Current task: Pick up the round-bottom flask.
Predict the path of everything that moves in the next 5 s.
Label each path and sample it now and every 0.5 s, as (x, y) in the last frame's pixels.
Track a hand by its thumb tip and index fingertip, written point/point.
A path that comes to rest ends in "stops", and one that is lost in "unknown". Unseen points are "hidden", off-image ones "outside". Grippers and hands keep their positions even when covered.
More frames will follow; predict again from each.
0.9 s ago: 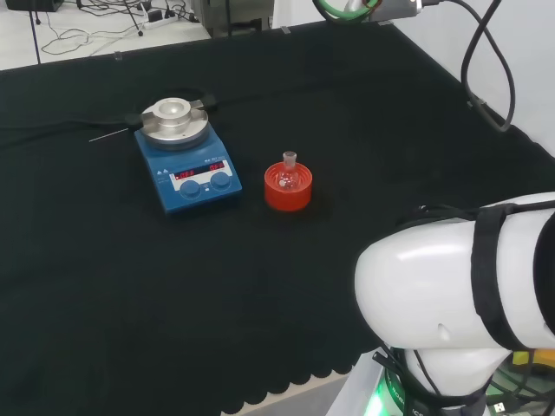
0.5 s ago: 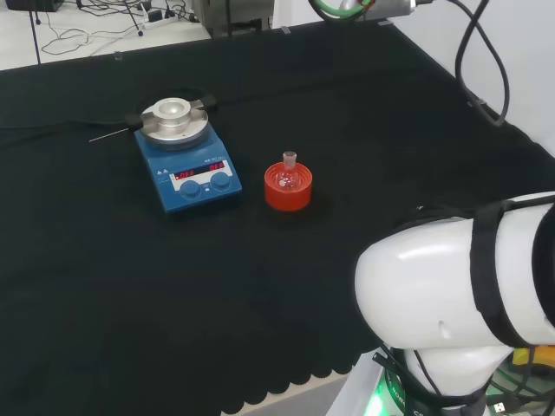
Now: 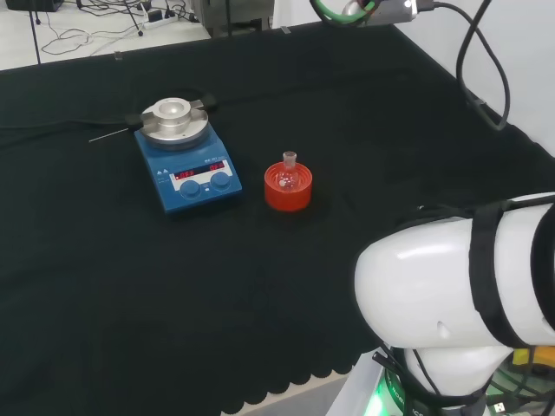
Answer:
white robot hand: outside (297, 4)/(310, 3) (298, 26)/(312, 22) (296, 70)/(311, 60) (294, 113)/(308, 97) (290, 132)/(305, 114) (286, 156)/(300, 137) (285, 162)/(298, 144) (285, 169)/(296, 150) (284, 173)/(294, 156) (285, 172)/(292, 159)

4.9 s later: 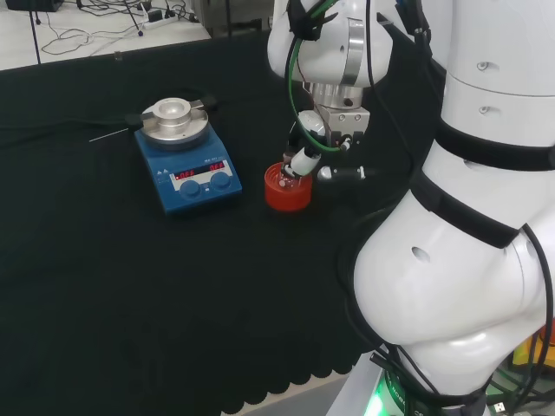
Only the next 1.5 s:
small round-bottom glass flask: (289, 173) (289, 173) (289, 171) (288, 148)
white robot hand: (285, 172)/(292, 159) (285, 170)/(292, 159) (285, 168)/(292, 158) (283, 147)/(290, 135)

